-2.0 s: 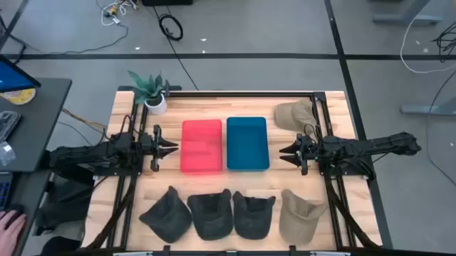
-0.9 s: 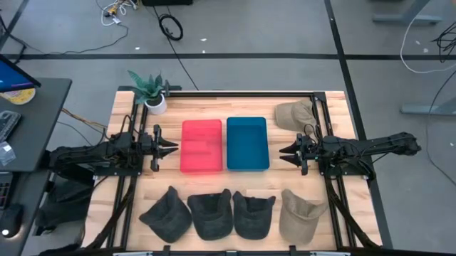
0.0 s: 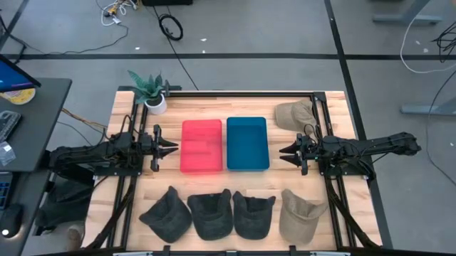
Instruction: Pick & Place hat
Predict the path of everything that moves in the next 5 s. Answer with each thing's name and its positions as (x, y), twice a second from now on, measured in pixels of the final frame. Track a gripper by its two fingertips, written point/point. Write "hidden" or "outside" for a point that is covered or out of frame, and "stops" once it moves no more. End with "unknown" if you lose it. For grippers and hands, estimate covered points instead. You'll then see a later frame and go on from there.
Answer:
robot's right gripper: (280, 157)/(280, 152) (280, 157)/(280, 152) (280, 157)/(280, 152) (280, 157)/(280, 152) (280, 157)/(280, 151) (280, 157)/(280, 152) (280, 157)/(280, 151) (280, 157)/(280, 152) (282, 154)/(281, 146) (308, 137)/(306, 128) (341, 125)/(339, 116)

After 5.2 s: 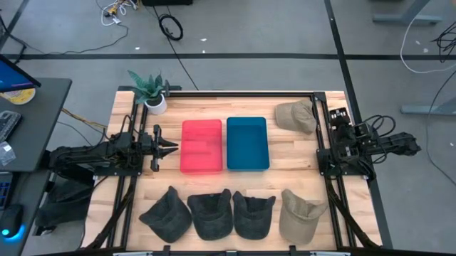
robot's right gripper: (340, 126)/(337, 117) (324, 120)/(322, 111) (324, 114)/(321, 105) (323, 115)/(319, 106) (313, 128)/(310, 120) (304, 158)/(299, 151) (291, 160)/(289, 154) (273, 163)/(270, 157) (282, 174)/(278, 168) (286, 186)/(282, 177) (284, 183)/(283, 173)

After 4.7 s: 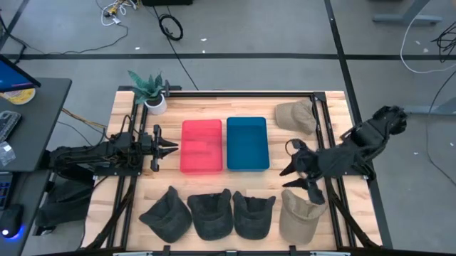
tan baseball cap: (300, 218) (300, 218) (300, 218) (300, 218) (300, 218) (300, 218) (300, 218) (301, 218) (301, 219) (303, 216) (305, 194)
robot's right gripper: (284, 185)/(281, 175) (282, 187)/(280, 177) (269, 196)/(266, 185) (271, 201)/(267, 190) (293, 218)/(290, 209) (304, 217)/(304, 208) (307, 219)/(308, 211) (300, 224)/(302, 217) (301, 223)/(302, 221) (304, 223)/(304, 223) (303, 202)/(303, 202)

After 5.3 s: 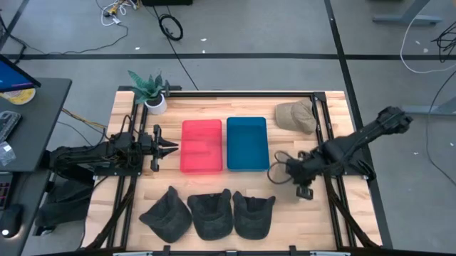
tan baseball cap: (299, 176) (257, 149) (248, 139) (247, 149) stops
robot's right gripper: (295, 184)/(295, 184) (267, 155)/(267, 155) (254, 145)/(254, 145) (249, 155)/(249, 155) (249, 157)/(248, 155) (253, 156)/(252, 146) (257, 142)/(261, 131) (277, 116)/(287, 111) (295, 112)/(306, 110) (291, 115)/(301, 112) (296, 112)/(306, 110)

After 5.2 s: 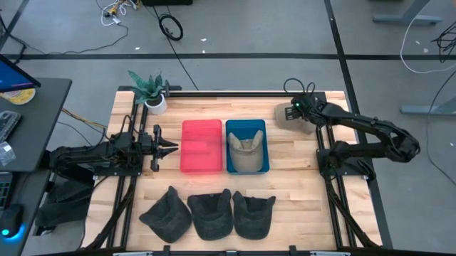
tan baseball cap: (296, 117) (295, 116) (295, 116) (294, 116) (291, 111) (280, 110) (262, 119) (250, 132) (244, 140) stops
robot's right gripper: (295, 110)/(305, 109) (291, 116)/(300, 115) (292, 118)/(300, 117) (295, 117)/(296, 116) (293, 114)/(293, 114) (285, 112)/(285, 112) (272, 124)/(272, 124) (260, 138)/(260, 138) (255, 142)/(255, 142) stops

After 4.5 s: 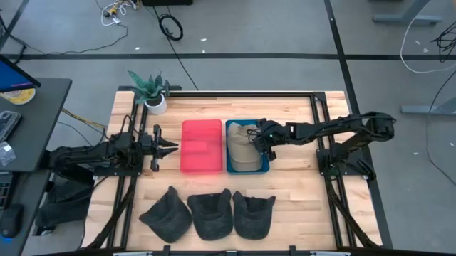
robot's right gripper: (253, 143)/(253, 143) (253, 142)/(253, 142) (251, 141)/(251, 139) (252, 139)/(252, 133) (260, 125)/(261, 122) (263, 123)/(263, 123) (260, 130)/(260, 130) (260, 129)/(260, 129) (261, 119)/(261, 119) (265, 123)/(266, 122) (271, 138)/(271, 137)

